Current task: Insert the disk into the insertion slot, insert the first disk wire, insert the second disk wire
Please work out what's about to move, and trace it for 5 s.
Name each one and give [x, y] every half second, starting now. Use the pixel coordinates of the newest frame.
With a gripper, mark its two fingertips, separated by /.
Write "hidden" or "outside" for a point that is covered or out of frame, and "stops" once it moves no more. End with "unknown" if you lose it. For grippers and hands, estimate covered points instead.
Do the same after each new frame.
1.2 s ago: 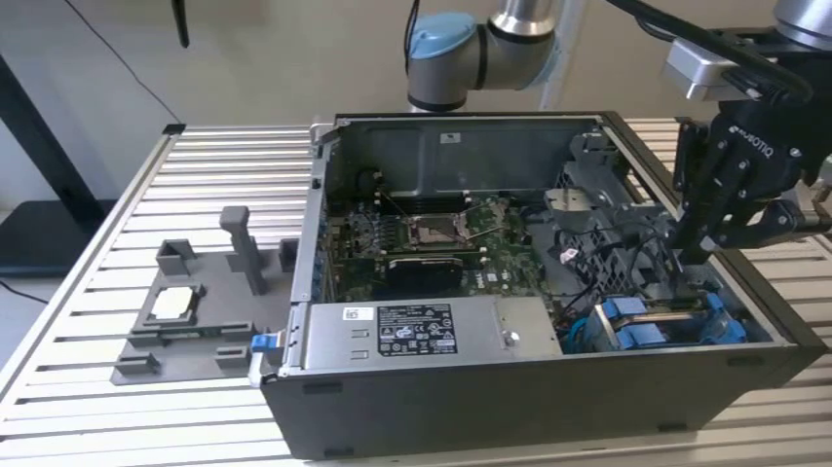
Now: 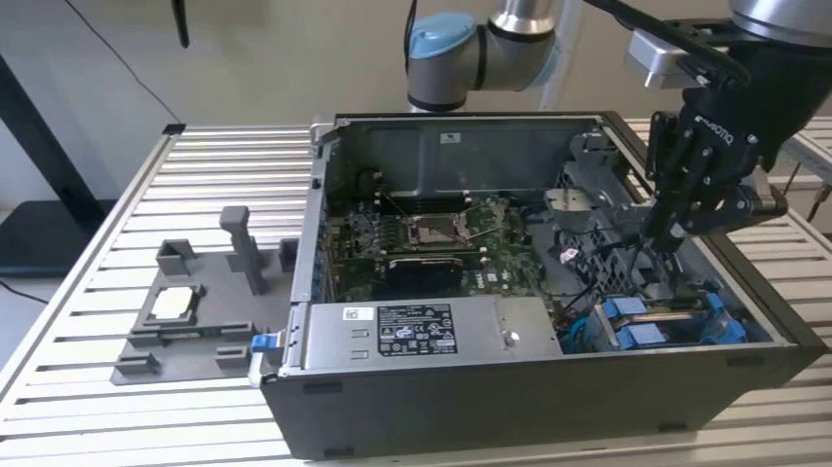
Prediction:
gripper: [652, 233]/[661, 246] [641, 228]/[650, 241] [631, 224]/[639, 237] [625, 224]/[633, 237] [621, 225]/[629, 238] [620, 227]/[628, 240] [620, 228]/[628, 241] [620, 230]/[629, 243] stops

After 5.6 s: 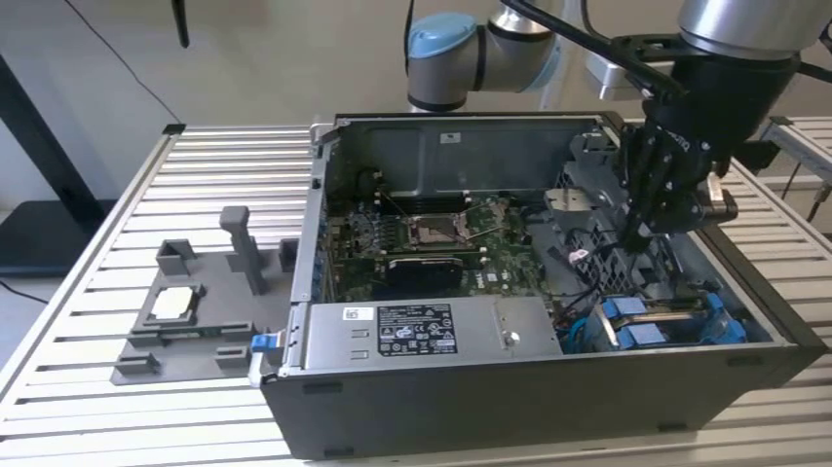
black disk cable with connector: [605, 253] [608, 253] [611, 253] [614, 254] [616, 255] [619, 255] [621, 255] stops
gripper: [627, 239]/[630, 244] [632, 245]/[635, 250] [632, 251]/[635, 256] [634, 258]/[637, 263] [641, 263]/[644, 268] [647, 264]/[650, 270] [654, 267]/[657, 272] [658, 270]/[661, 275] [660, 272]/[664, 278] stops

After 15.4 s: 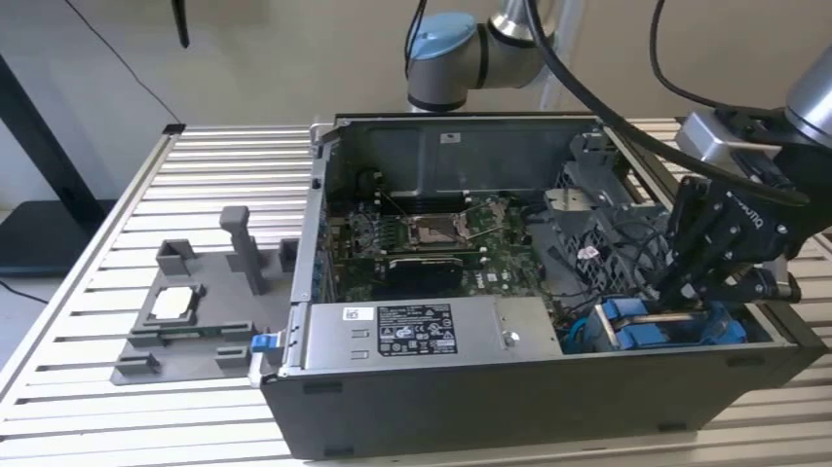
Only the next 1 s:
gripper: [660, 287]/[667, 299] [668, 276]/[675, 288] [672, 270]/[679, 283]

